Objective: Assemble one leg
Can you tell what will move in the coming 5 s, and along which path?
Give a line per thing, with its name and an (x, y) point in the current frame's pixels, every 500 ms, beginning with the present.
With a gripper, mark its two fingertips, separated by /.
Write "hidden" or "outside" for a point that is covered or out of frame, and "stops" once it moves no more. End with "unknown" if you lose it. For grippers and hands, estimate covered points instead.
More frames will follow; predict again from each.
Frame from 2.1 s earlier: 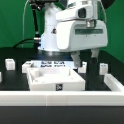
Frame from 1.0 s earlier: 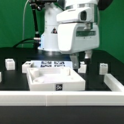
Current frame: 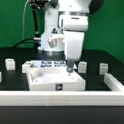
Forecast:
white square tabletop: (55, 79) (55, 79) (55, 79) (55, 79) (55, 79) (55, 78) (54, 78) (63, 78) (78, 81) (87, 84) (88, 84)
gripper: (69, 71)/(67, 66) (65, 72)/(62, 66) (58, 71)/(56, 65) (53, 72)/(50, 67) (52, 75)/(50, 69) (51, 73)/(51, 72) (51, 73)/(51, 72) (61, 73)/(61, 72) (75, 75)/(74, 75) (83, 78)/(82, 77) (84, 79)/(84, 78)

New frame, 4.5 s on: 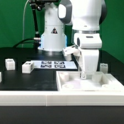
gripper: (83, 78)/(82, 77) (84, 79)/(84, 78) (85, 82)/(82, 75) (85, 82)/(82, 75) (88, 67)/(86, 62) (86, 67)/(88, 63) (87, 66)/(98, 63) (89, 67)/(104, 65) (93, 67)/(111, 66) (94, 68)/(112, 67) (93, 66)/(111, 66)

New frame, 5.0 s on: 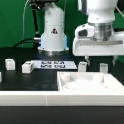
white table leg with tags: (104, 69) (104, 69) (104, 69) (104, 69) (104, 69) (103, 67) (101, 58) (101, 53) (96, 54) (99, 54) (96, 57)
gripper: (93, 66)/(111, 66) (93, 65)/(111, 66) (95, 66)/(112, 67) (95, 69)/(112, 70) (96, 69)/(109, 70) (99, 70)/(107, 70) (97, 56)/(105, 56) (98, 54)/(106, 54) (92, 55)/(100, 54) (95, 52)/(104, 51) (91, 54)/(100, 52)

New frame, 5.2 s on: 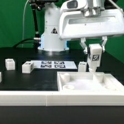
white table leg with tags: (95, 57) (98, 59) (102, 63) (106, 66) (107, 69) (108, 71) (109, 74) (109, 76) stops
gripper: (90, 53)/(99, 52) (93, 55)/(103, 54) (100, 58)/(110, 57) (101, 62)/(111, 60) (102, 63)/(112, 62) (102, 65)/(112, 64) (103, 70)/(114, 69) (103, 72)/(114, 71) (97, 73)/(119, 70) (95, 68)/(118, 66) (96, 69)/(119, 66)

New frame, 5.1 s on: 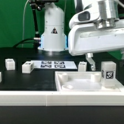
gripper: (98, 69)/(121, 66) (98, 71)/(121, 66) (100, 72)/(121, 68) (104, 71)/(115, 70) (103, 72)/(115, 71) (106, 72)/(114, 72) (104, 72)/(115, 72) (98, 72)/(121, 72) (99, 72)/(123, 72) (102, 73)/outside (102, 73)/(116, 72)

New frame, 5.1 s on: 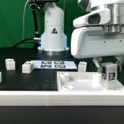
gripper: (102, 73)/(116, 72) (104, 73)/(114, 72) (104, 73)/(115, 73) (105, 73)/(114, 74) (105, 73)/(115, 74) (96, 74)/(119, 74) (98, 74)/(123, 73) (102, 73)/outside (108, 73)/(118, 72) (106, 74)/(117, 73) (104, 74)/(115, 74)

